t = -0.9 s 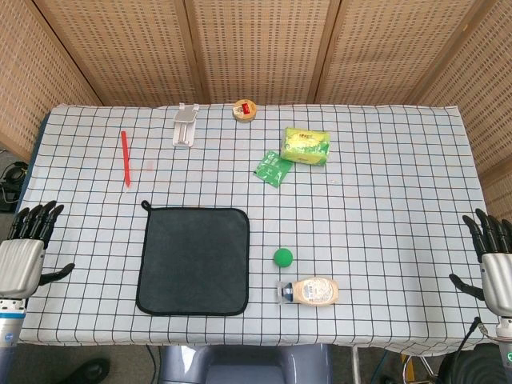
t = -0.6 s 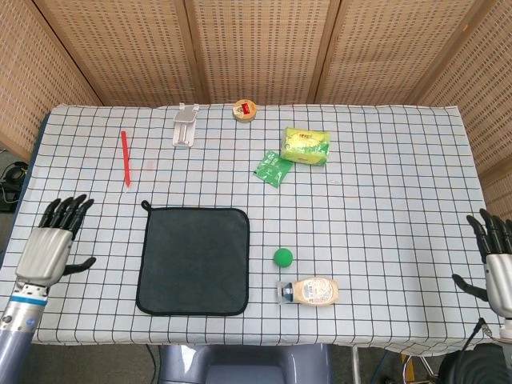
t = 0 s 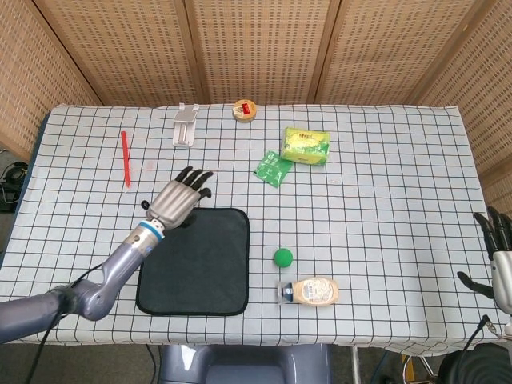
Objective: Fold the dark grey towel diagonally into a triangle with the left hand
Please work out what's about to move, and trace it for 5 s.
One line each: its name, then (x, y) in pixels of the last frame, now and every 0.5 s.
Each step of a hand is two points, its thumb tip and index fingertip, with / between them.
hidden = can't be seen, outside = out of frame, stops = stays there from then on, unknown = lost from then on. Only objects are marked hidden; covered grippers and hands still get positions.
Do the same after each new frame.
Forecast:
dark grey towel with yellow underside: (194, 262) (194, 262) (194, 262) (194, 262) (193, 262) (192, 264) (188, 267) (185, 271) (183, 272) (180, 274) (179, 275)
left robot hand: (210, 195)/(212, 173) (237, 207)/(243, 198) (245, 214)/(254, 206) (245, 214)/(252, 208) (242, 215)/(247, 210) (231, 227)/(236, 221) (198, 253)/(203, 246) (185, 276)/(191, 270) (175, 287)/(182, 280) (168, 295)/(174, 289) (162, 298)/(168, 292)
right robot hand: (458, 274)/(475, 214) (464, 271)/(483, 212) (468, 269)/(489, 211) (467, 269)/(488, 210) (465, 270)/(486, 211) (460, 272)/(480, 212) stops

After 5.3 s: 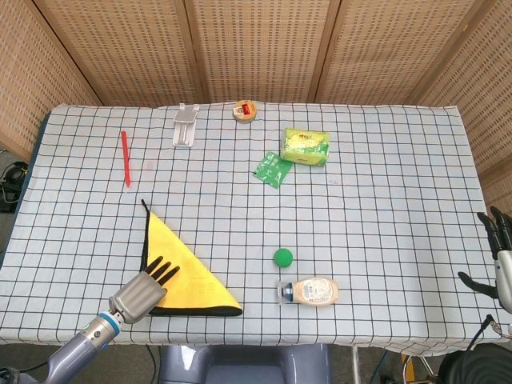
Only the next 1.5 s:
left robot hand: (158, 300)/(165, 294) (152, 303)/(158, 296) (149, 307)/(171, 283) (135, 306)/(165, 262)

